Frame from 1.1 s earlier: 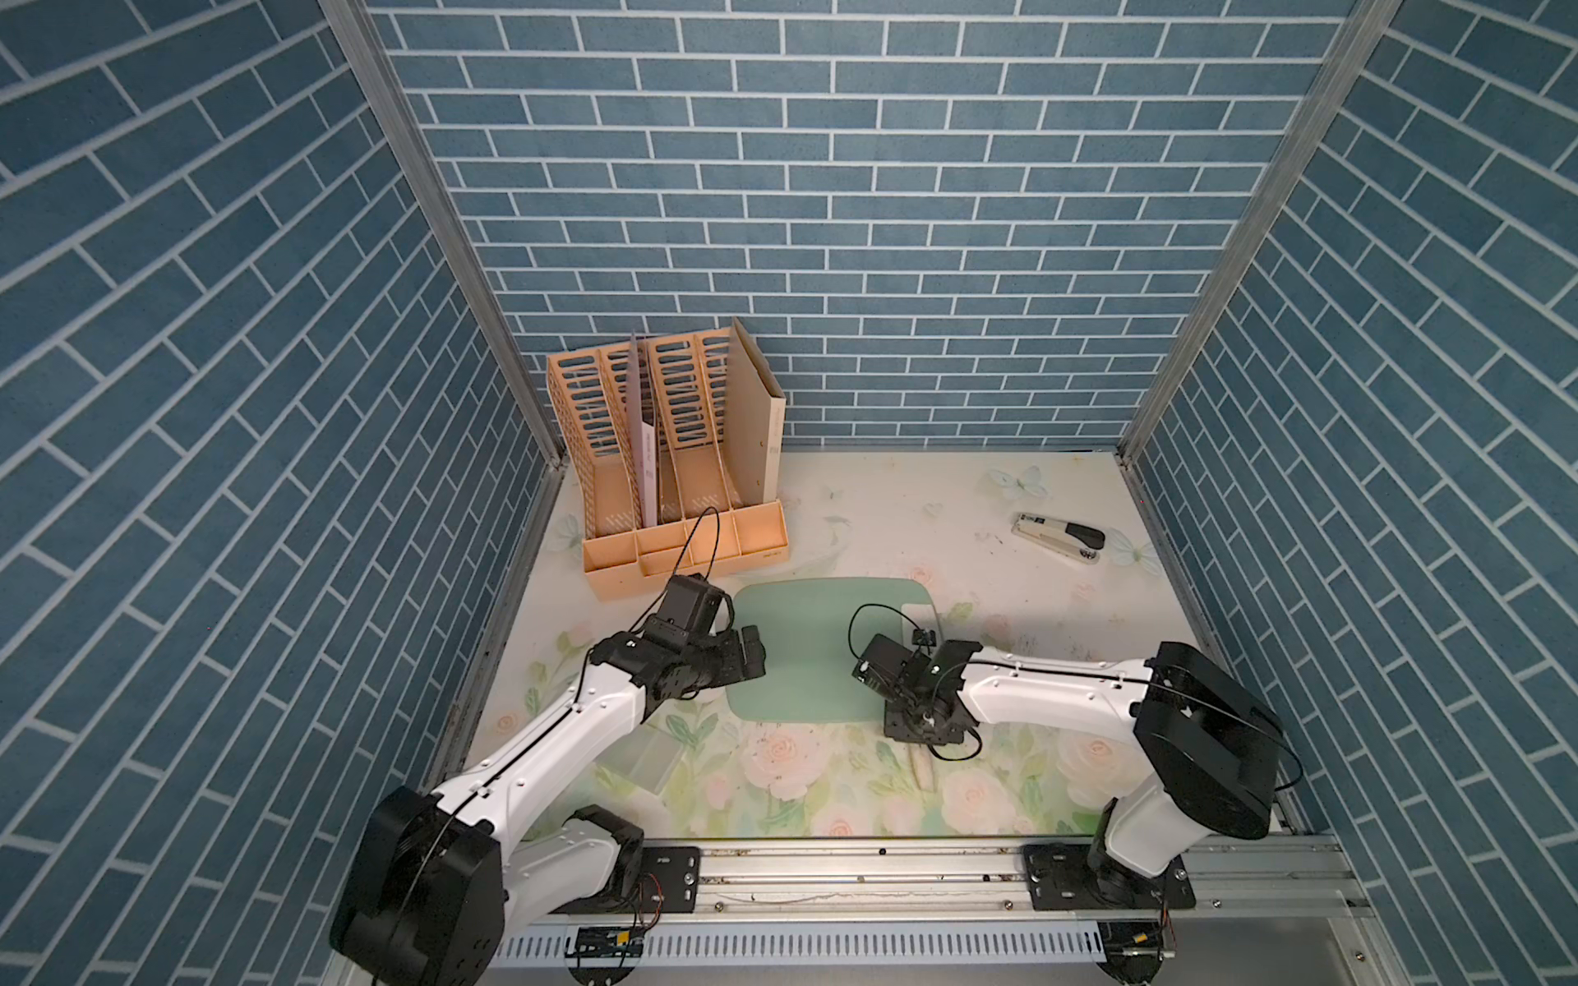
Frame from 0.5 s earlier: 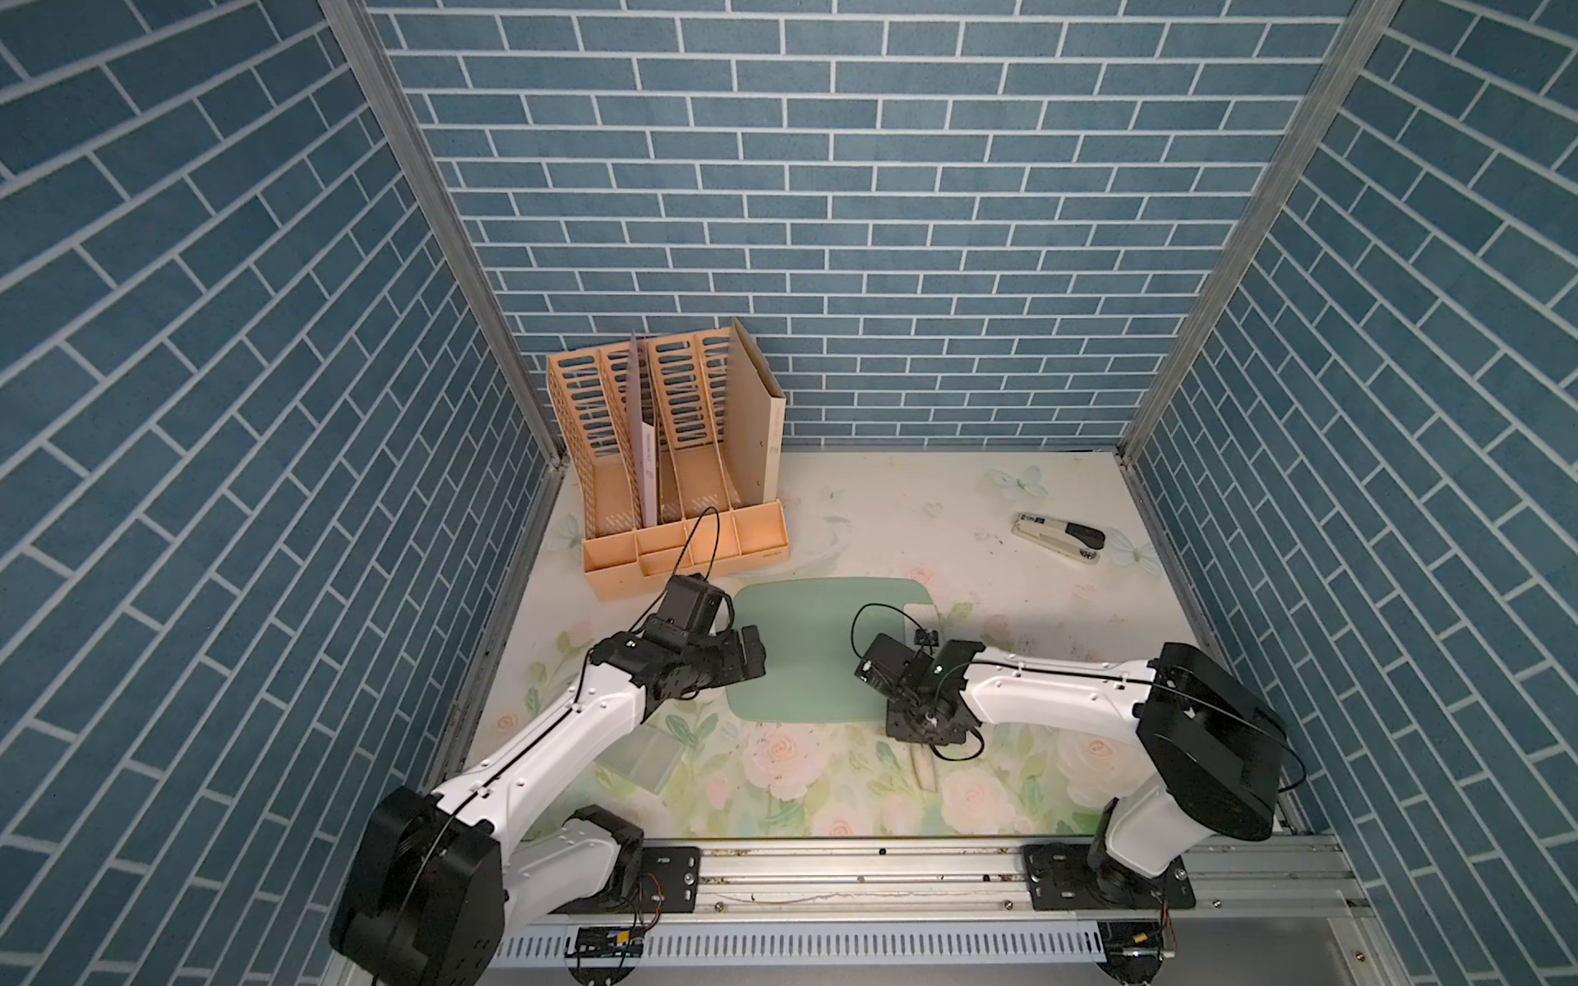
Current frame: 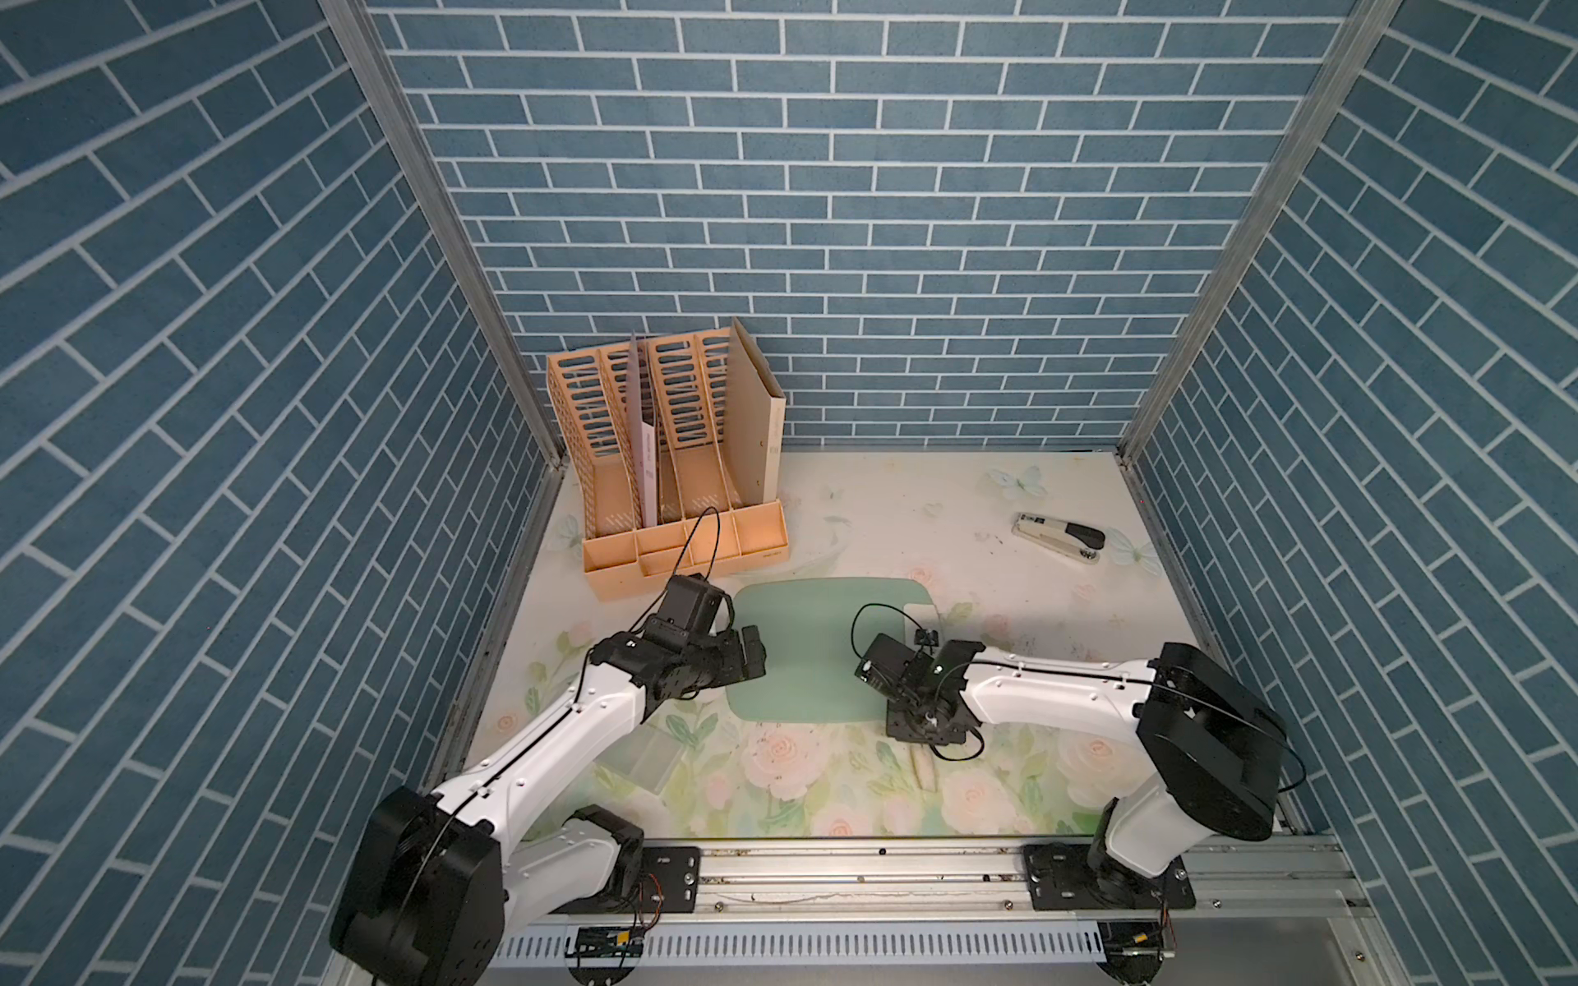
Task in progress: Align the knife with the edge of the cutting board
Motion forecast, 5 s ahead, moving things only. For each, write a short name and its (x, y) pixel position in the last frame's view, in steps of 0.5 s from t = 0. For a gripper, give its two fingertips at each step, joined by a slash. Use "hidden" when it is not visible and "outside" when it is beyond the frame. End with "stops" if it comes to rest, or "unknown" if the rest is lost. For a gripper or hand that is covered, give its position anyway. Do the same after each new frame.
robot's left gripper: (705, 668)/(763, 653) (705, 668)/(764, 653) (706, 668)/(764, 653) (707, 668)/(765, 654) (707, 669)/(765, 654) (707, 669)/(765, 654) (707, 669)/(765, 654) (708, 669)/(766, 654) (708, 669)/(766, 654) (702, 646)/(761, 632) (640, 565)/(708, 553)
robot's right gripper: (910, 723)/(924, 725) (909, 724)/(924, 726) (909, 724)/(924, 726) (906, 724)/(926, 727) (903, 725)/(927, 728) (905, 724)/(928, 727) (906, 723)/(928, 726) (903, 720)/(929, 724) (903, 715)/(929, 718) (924, 606)/(958, 611) (1067, 564)/(1138, 586)

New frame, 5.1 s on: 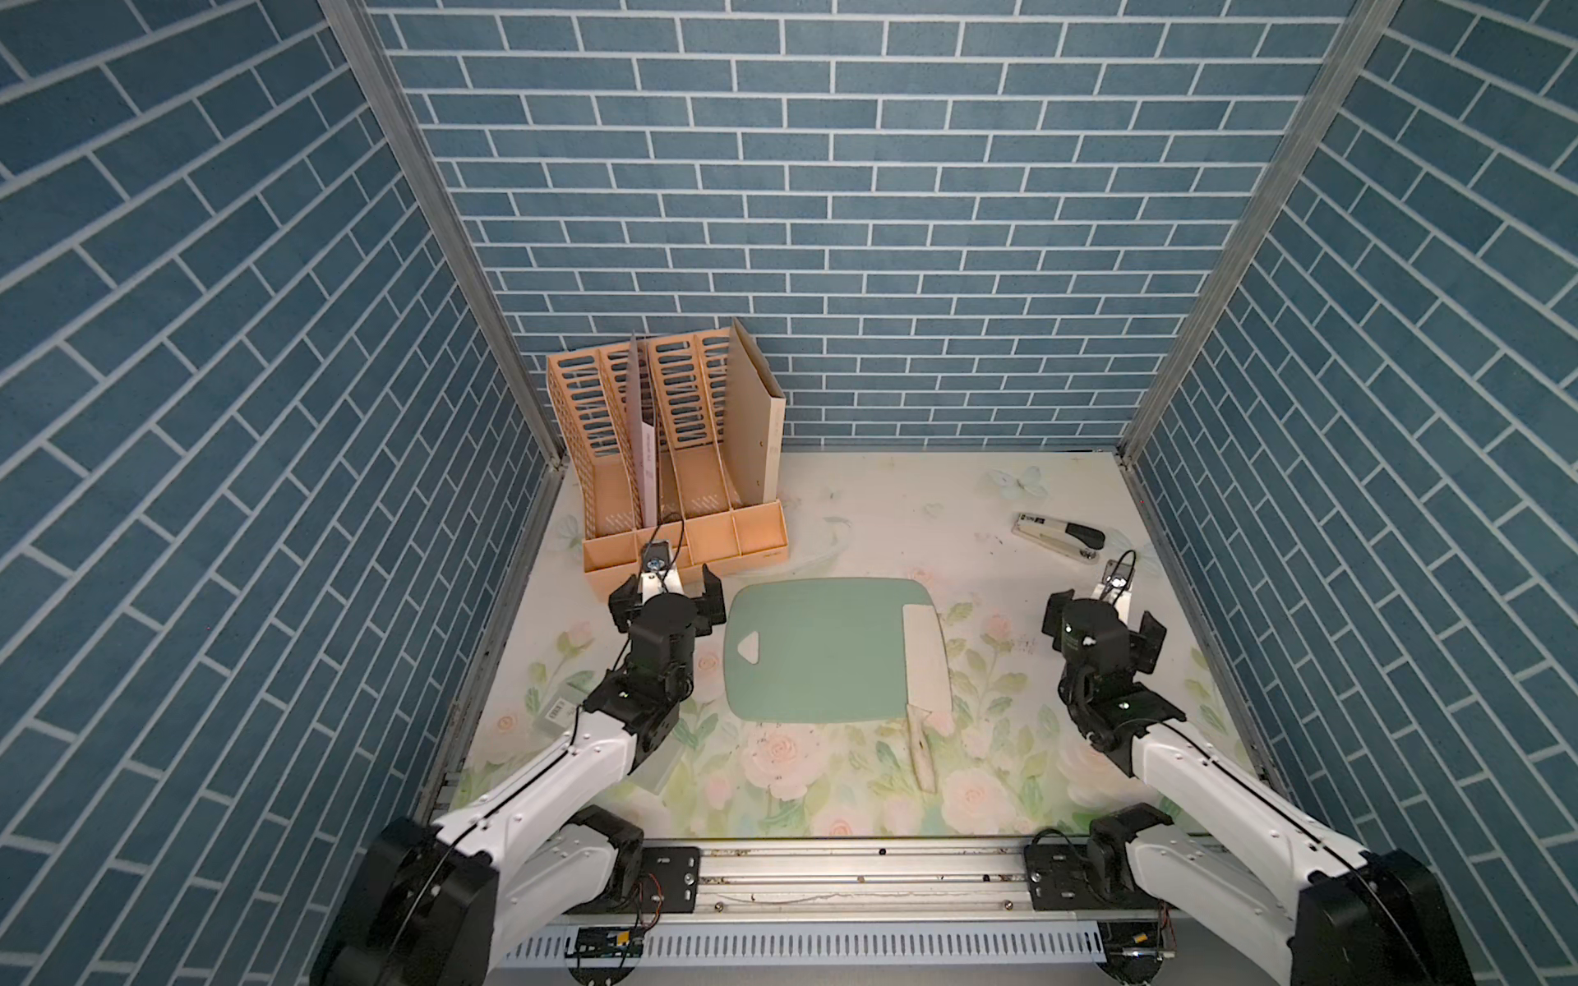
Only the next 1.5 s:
robot's left gripper: (636, 577)/(703, 567) (586, 601)/(649, 589) (602, 575)/(666, 569) (604, 575)/(667, 569)
robot's right gripper: (1073, 593)/(1143, 614) (1068, 589)/(1133, 604) (1050, 579)/(1114, 585) (1046, 579)/(1109, 583)

